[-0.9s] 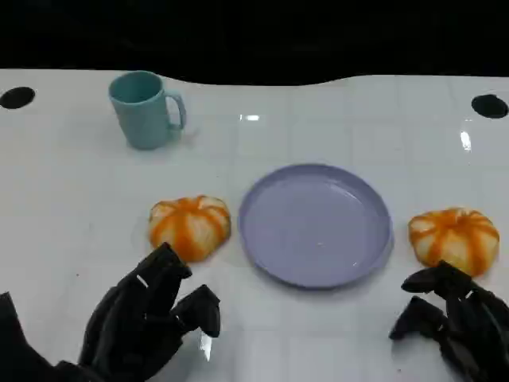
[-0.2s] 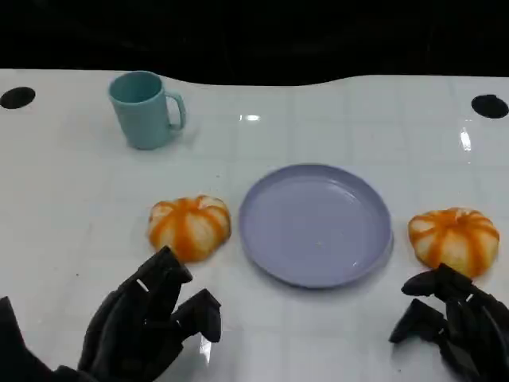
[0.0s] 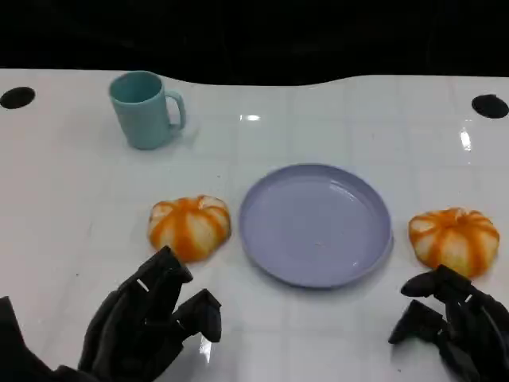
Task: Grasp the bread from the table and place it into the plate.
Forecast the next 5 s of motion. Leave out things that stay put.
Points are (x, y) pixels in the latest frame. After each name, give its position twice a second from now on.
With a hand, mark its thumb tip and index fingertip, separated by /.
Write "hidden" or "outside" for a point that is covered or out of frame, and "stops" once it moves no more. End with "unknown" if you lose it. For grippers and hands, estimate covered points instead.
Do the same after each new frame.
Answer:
orange-striped bread bun: (189, 228) (189, 228) (189, 228) (189, 228) (190, 228) (192, 226) (190, 217) (195, 182) (246, 186) (297, 190) (311, 198)
left robot hand: (216, 341)/(192, 279) (228, 279)/(222, 222) (202, 268)/(223, 185) (202, 261)/(216, 182) (202, 255)/(210, 182) (199, 249)/(203, 192) (195, 239)/(199, 194) (199, 213)/(200, 169) (242, 215)/(252, 170) (286, 217)/(304, 171) (301, 217)/(325, 165)

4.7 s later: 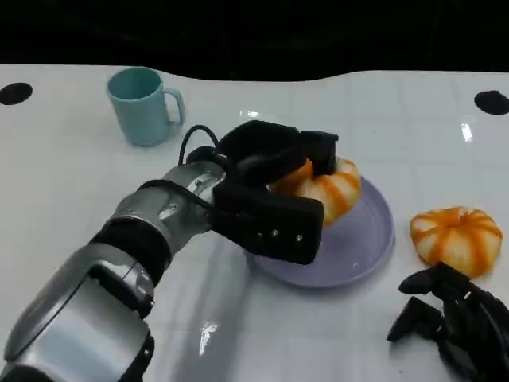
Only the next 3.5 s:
orange-striped bread bun: (317, 191) (307, 203) (296, 215) (287, 224) stops
left robot hand: (303, 218)/(325, 172) (299, 216)/(325, 161) (296, 215)/(325, 149) (288, 216)/(316, 145) (268, 229)/(275, 167) (247, 243)/(233, 190) (237, 286)/(219, 230) (227, 330)/(205, 270)

